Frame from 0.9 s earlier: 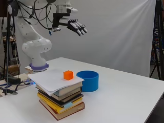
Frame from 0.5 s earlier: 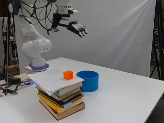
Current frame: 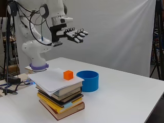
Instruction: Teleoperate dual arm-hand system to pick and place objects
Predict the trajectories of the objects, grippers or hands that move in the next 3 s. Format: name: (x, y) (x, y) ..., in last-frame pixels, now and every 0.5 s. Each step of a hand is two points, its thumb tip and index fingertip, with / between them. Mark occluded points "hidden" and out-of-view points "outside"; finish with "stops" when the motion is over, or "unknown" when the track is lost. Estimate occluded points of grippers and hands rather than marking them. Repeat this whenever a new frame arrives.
orange cube: (68, 75) (68, 75) (76, 65) (84, 56) hidden hidden hidden
five-fingered robot hand: (88, 34)/(85, 36) (77, 58)/(73, 61) (82, 55)/(81, 57) (88, 52)/(89, 53) (93, 58)/(94, 60) (95, 52)/(98, 55) (95, 36)/(99, 39)

